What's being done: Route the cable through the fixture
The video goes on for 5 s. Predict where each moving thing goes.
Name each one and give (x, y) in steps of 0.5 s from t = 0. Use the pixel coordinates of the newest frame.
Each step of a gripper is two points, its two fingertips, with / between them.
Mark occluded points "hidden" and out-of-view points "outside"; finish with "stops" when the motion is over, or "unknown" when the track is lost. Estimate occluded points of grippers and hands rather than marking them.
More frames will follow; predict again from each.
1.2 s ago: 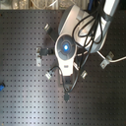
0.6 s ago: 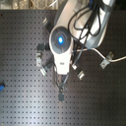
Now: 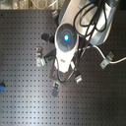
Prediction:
white cable: (97, 48) (98, 48) (98, 48) (98, 49) (98, 49) (98, 50) (98, 50) (102, 50) (101, 51) stops
robot's right gripper: (67, 50)/(67, 49) (68, 50)/(68, 49) (67, 50)/(67, 49) (66, 50)/(67, 49) (68, 48)/(69, 47) (69, 48)/(70, 48) (69, 48)/(70, 48) (74, 48)/(75, 48) (71, 47)/(72, 47) stops

